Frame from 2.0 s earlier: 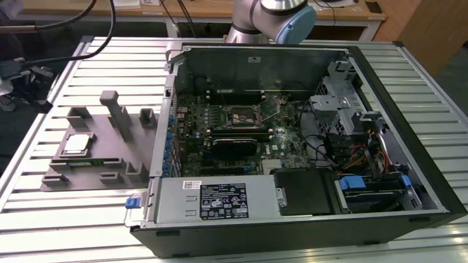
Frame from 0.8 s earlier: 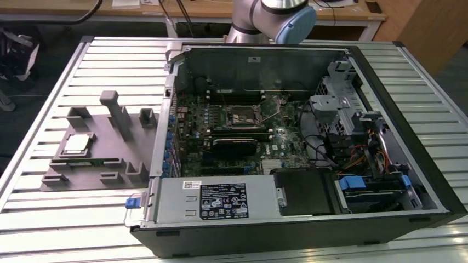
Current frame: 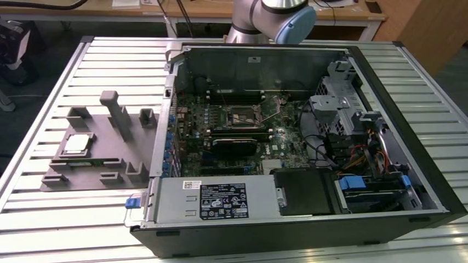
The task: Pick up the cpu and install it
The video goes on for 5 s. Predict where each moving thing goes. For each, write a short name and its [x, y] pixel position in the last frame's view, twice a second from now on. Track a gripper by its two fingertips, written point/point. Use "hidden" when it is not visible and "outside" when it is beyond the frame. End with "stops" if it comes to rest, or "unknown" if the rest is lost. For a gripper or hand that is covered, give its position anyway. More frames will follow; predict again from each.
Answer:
gripper: [23, 78]/[22, 78] [23, 78]/[22, 78] [23, 79]/[22, 79] [24, 81]/[23, 81] [26, 84]/[25, 84] [27, 85]/[27, 85] [28, 87]/[28, 87] [29, 88]/[29, 88] [30, 89]/[30, 89] [31, 90]/[31, 90] [36, 96]/[36, 96]

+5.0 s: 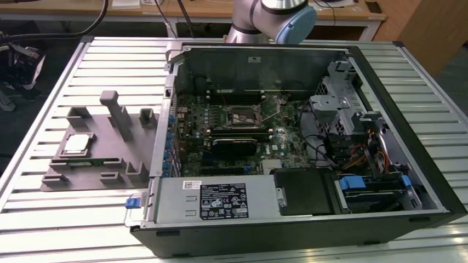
gripper: [36, 96]/[36, 96] [37, 98]/[37, 98] [38, 99]/[38, 99] [39, 100]/[39, 100] [40, 102]/[40, 102] [41, 103]/[41, 103] [42, 104]/[42, 104] [43, 105]/[43, 105] [44, 106]/[44, 106] stops

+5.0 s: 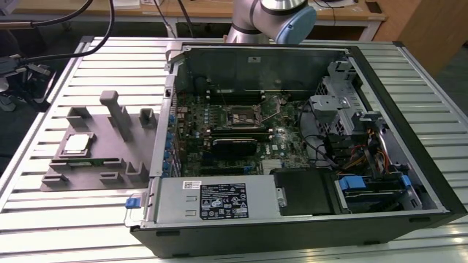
gripper: [46, 109]/[46, 108] [47, 109]/[46, 109] [47, 110]/[47, 110] [48, 111]/[48, 111] [49, 112]/[48, 112] [49, 113]/[49, 113] [50, 114]/[50, 114] [51, 115]/[50, 115] stops

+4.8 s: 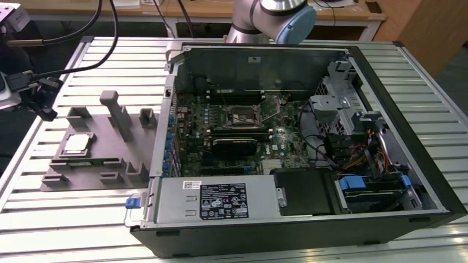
gripper: [53, 117]/[52, 117] [53, 118]/[53, 118] [54, 119]/[53, 119] [54, 120]/[54, 120] [55, 120]/[54, 120] [55, 121]/[55, 121] [56, 122]/[55, 122] [56, 122]/[56, 122] [57, 123]/[56, 123] stops

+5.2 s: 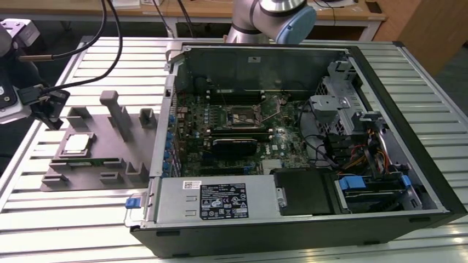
gripper: [59, 126]/[59, 126] [60, 127]/[59, 127] [60, 127]/[60, 127] [60, 128]/[60, 128] [61, 128]/[61, 128] [61, 129]/[61, 129] [62, 129]/[61, 129] [62, 130]/[62, 130] [63, 132]/[63, 132] stops

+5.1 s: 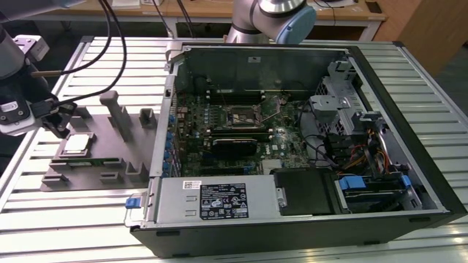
gripper: [66, 135]/[66, 135] [67, 136]/[66, 136] [68, 137]/[67, 137] [69, 138]/[68, 138] [69, 139]/[69, 139] [71, 139]/[71, 139] [73, 139]/[73, 139] [74, 140]/[74, 140] stops

